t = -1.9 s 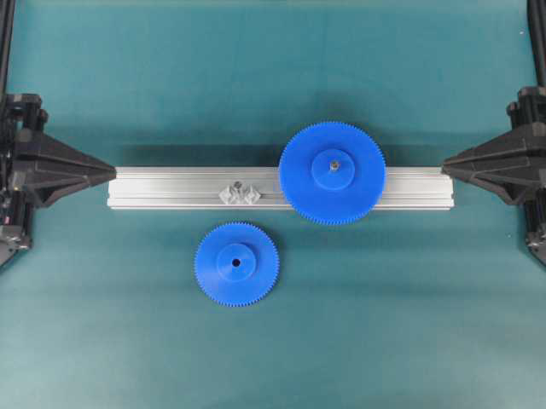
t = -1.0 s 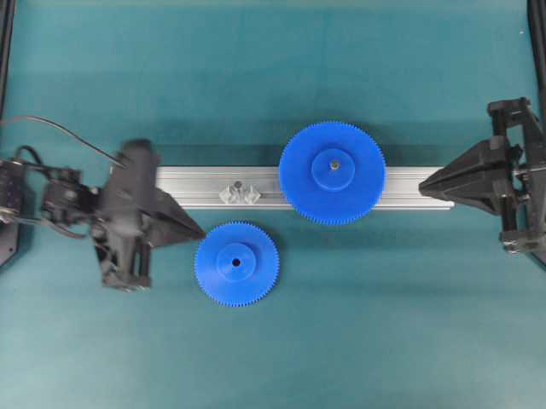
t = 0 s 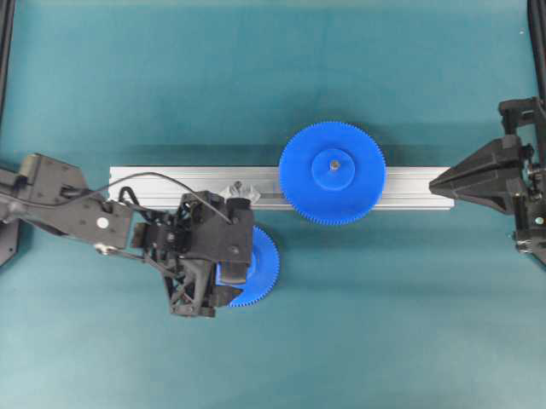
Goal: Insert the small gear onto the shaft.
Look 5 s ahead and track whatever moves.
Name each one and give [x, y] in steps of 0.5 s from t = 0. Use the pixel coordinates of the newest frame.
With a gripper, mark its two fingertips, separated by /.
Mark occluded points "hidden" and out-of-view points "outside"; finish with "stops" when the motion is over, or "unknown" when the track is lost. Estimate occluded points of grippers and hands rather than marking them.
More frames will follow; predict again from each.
small blue gear: [236, 264] [236, 264] [236, 264] [236, 264] [236, 264] [236, 264] [236, 264] [236, 264] [236, 264] [234, 262] [227, 254]
robot's left gripper: [251, 243]/[245, 300] [247, 245]/[242, 301] [245, 240]/[240, 295] [244, 239]/[239, 294] [245, 237]/[240, 292] [245, 236]/[240, 290] [246, 235]/[242, 290] [242, 237]/[238, 291] [232, 242]/[228, 284] [238, 241]/[234, 284] [242, 232]/[236, 278]
robot's right gripper: [433, 190]/[433, 183] [440, 192]/[440, 185] [444, 192]/[444, 185] [447, 191]/[447, 184] [448, 191]/[447, 184] [447, 192]/[447, 184] [447, 192]/[446, 185] [449, 193]/[449, 185] [452, 193]/[452, 185] stops

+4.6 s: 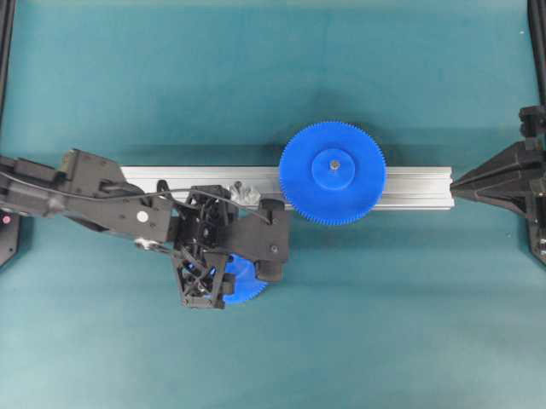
small blue gear: [233, 261] [225, 251] [234, 226] [244, 200] [247, 189] [244, 187] [241, 186] [241, 186] [240, 186] [239, 188] [240, 193]
robot's left gripper: [242, 239]/[238, 283] [239, 225]/[232, 272] [243, 178]/[238, 225] [250, 169]/[246, 214] [244, 157]/[241, 201] [226, 157]/[223, 201] [230, 153]/[226, 197] [227, 154]/[224, 198] [221, 154]/[218, 200] [228, 153]/[224, 200] [222, 148]/[220, 194]

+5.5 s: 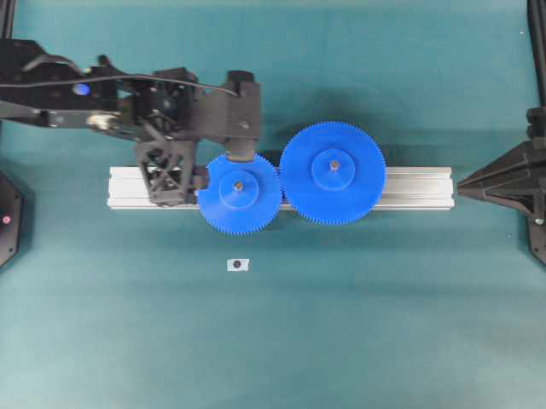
robot's left gripper: [217, 133]/[216, 183] [185, 123]/[189, 175] [164, 133]/[164, 188] [131, 152]/[128, 190] [88, 153]/[87, 176] [72, 156]/[71, 180] [69, 173]/[67, 194] [77, 190]/[76, 210] stops
robot's right gripper: [462, 192]/[461, 185] [473, 189]/[472, 182] [480, 188]/[478, 181] [498, 180]/[496, 173] [493, 179]/[491, 171] [483, 186]/[482, 178] [474, 197]/[473, 190] [468, 207]/[468, 200] stops

